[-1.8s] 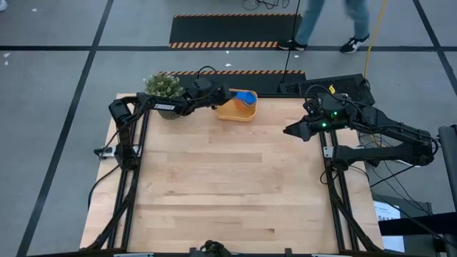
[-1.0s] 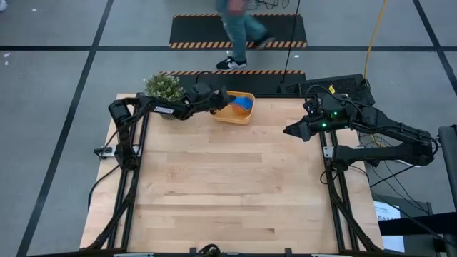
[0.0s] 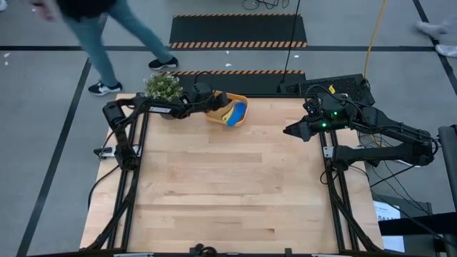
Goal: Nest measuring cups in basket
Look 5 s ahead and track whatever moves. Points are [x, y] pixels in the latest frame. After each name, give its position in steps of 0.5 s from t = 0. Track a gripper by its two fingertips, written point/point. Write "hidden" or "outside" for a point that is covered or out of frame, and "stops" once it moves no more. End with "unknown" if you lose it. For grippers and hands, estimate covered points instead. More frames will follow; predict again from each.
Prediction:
nested colorful measuring cups: [235, 113] [229, 118] [227, 119] [227, 119] [227, 119] [227, 118] [228, 117] [228, 116] [228, 116] [228, 115] [226, 113]
robot's left gripper: [228, 102]/[232, 100] [224, 100]/[228, 99] [225, 125]/[229, 127] [235, 143]/[239, 148] [235, 133]/[240, 138] [227, 130]/[232, 135] [221, 128]/[226, 133] [222, 123]/[228, 127] [227, 135]/[231, 140] [230, 139]/[230, 140] [225, 127]/[225, 127]

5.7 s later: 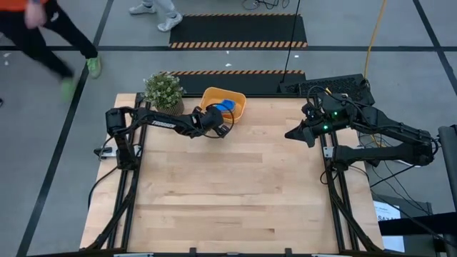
robot's left gripper: [217, 117]/[218, 118] [217, 115]/[217, 115] [216, 112]/[217, 113] [214, 128]/[214, 128] [222, 147]/[222, 147] [211, 167]/[211, 168] [215, 167]/[215, 168] [208, 153]/[208, 153] [202, 145]/[202, 146] stops
robot's right gripper: [286, 136]/[286, 135] [286, 137]/[286, 136] [286, 137]/[286, 136] [286, 139]/[287, 138] [288, 141]/[288, 140] [290, 140]/[290, 140] [287, 134]/[287, 134] [278, 139]/[278, 139] stops

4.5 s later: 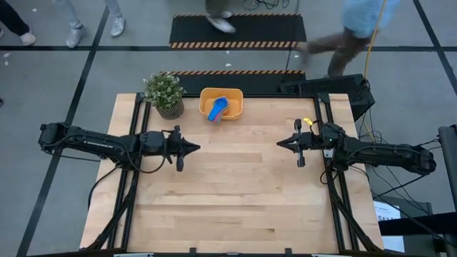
robot's left gripper: [201, 147]/[201, 147] [200, 145]/[200, 146] [195, 145]/[195, 145] [190, 144]/[190, 144] stops
robot's right gripper: [277, 143]/[277, 143] [277, 140]/[277, 140] [277, 140]/[277, 140] [280, 142]/[280, 142] [283, 136]/[283, 136] [290, 139]/[290, 139] [286, 149]/[286, 149] [285, 154]/[285, 154] [285, 155]/[285, 155] [284, 157]/[284, 157] [287, 155]/[287, 155]

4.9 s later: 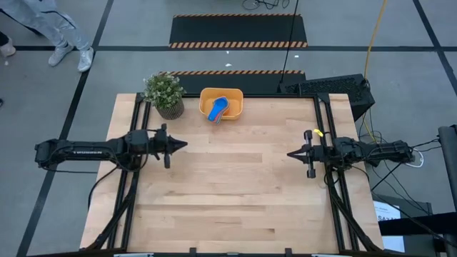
robot's left gripper: [188, 144]/[188, 144] [187, 142]/[187, 142] [186, 145]/[186, 145] [182, 142]/[182, 142] [179, 147]/[179, 147] [179, 152]/[179, 152] stops

